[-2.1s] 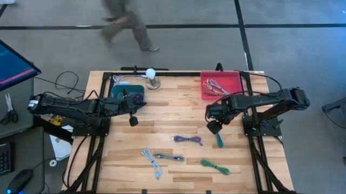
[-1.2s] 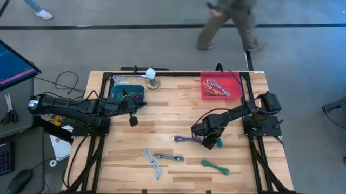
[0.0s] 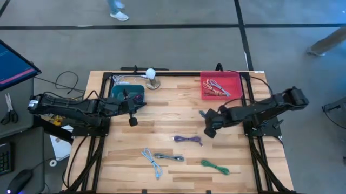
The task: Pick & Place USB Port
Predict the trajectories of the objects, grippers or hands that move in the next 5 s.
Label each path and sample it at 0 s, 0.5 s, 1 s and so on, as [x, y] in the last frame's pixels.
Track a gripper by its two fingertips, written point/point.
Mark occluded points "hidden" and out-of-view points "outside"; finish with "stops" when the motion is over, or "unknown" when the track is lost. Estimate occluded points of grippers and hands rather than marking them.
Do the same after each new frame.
teal bundled cable: [208, 117] [191, 107] [176, 103] [164, 100] [155, 96] [154, 95] [154, 95] [154, 95] [150, 94] [139, 90] [129, 90]
robot's left gripper: [146, 103]/[147, 104] [146, 99]/[146, 99] [146, 92]/[146, 92] [145, 90]/[147, 93] [150, 92]/[152, 99] [154, 93]/[156, 100] [154, 93]/[156, 99] [154, 94]/[155, 96] [153, 94]/[153, 94] [139, 88]/[139, 88] [130, 91]/[130, 91]
robot's right gripper: [210, 122]/[210, 122] [191, 110]/[191, 110] [176, 105]/[176, 105] [163, 102]/[163, 102] [155, 97]/[155, 97] [153, 98]/[153, 98] [153, 99]/[153, 99] [153, 99]/[153, 99] [154, 100]/[154, 97] [157, 98]/[157, 96] [172, 97]/[172, 94]

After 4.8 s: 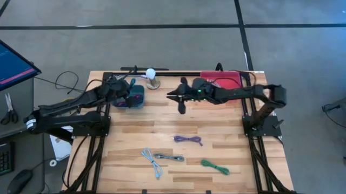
teal bundled cable: [129, 88] [129, 94] [128, 98] stops
robot's left gripper: [132, 87]/[132, 87] [130, 93]/[130, 93] [131, 94]/[131, 95] [132, 92]/[134, 94] [145, 95]/[146, 97] [152, 105]/[153, 109] [153, 109]/[153, 112] stops
robot's right gripper: [166, 97]/[166, 95] [180, 96]/[181, 93] [182, 95]/[182, 92] [182, 95]/[182, 92] [183, 97]/[183, 95] [184, 106]/[184, 103] [187, 114]/[187, 112] [184, 115]/[183, 112] [192, 120]/[192, 118] [196, 122]/[196, 119] [197, 133]/[198, 126]

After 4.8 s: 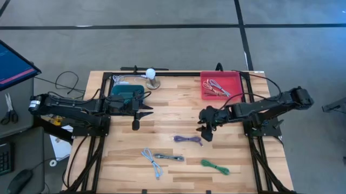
purple bundled cable: [188, 140] [188, 140] [189, 135] [192, 123] [196, 111] [206, 99] [219, 89] [223, 86] [225, 87] stops
robot's right gripper: [197, 130]/[198, 124] [195, 140]/[196, 134] [195, 143]/[196, 137] [196, 138]/[196, 138] [199, 122]/[199, 121] [211, 102]/[211, 102] [223, 94]/[223, 94] [221, 87]/[221, 87] [223, 86]/[223, 86] [226, 89]/[226, 89] [225, 89]/[227, 88]

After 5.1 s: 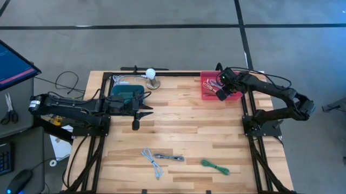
green bundled cable: [215, 167] [215, 167] [215, 167] [215, 167] [215, 167] [215, 167] [215, 166] [214, 164] [213, 161] [210, 155] [208, 142]
robot's right gripper: [225, 89]/[227, 88] [207, 98]/[208, 97] [193, 113]/[193, 111] [200, 132]/[201, 130] [207, 148]/[208, 146] [218, 165]/[219, 163] [221, 177]/[224, 173] [220, 175]/[222, 172] [221, 172]/[221, 172] [219, 160]/[219, 160] [216, 146]/[216, 146]

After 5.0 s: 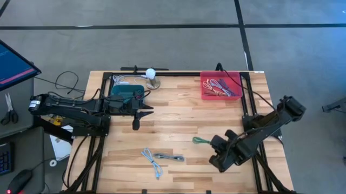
green bundled cable: [208, 142] [207, 123] [207, 105] [208, 88] [212, 79] [216, 77] [215, 86] [215, 88] stops
robot's right gripper: [216, 146]/[216, 146] [216, 126]/[216, 126] [216, 106]/[216, 106] [216, 92]/[216, 92] [218, 84]/[218, 84] [222, 81]/[222, 81] [221, 87]/[221, 87] [220, 88]/[220, 88] [221, 89]/[222, 89] [207, 83]/[207, 83] [204, 93]/[204, 93]

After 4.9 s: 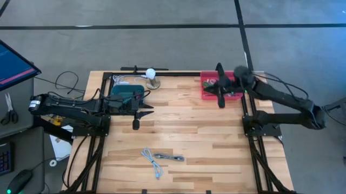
grey bundled cable: [169, 157] [169, 157] [169, 157] [169, 157] [169, 157] [169, 157] [169, 157] [169, 157] [169, 156] [171, 149] [163, 128]
robot's left gripper: [154, 108]/[154, 111] [154, 107]/[154, 111] [159, 117]/[158, 120] [170, 124]/[170, 126] [168, 129]/[168, 135] [170, 142]/[169, 148] [169, 148]/[169, 154] [167, 153]/[167, 159] [167, 155]/[167, 159] [168, 154]/[168, 154] [162, 128]/[162, 129]
robot's right gripper: [203, 89]/[203, 89] [208, 106]/[208, 106] [208, 116]/[208, 116] stops

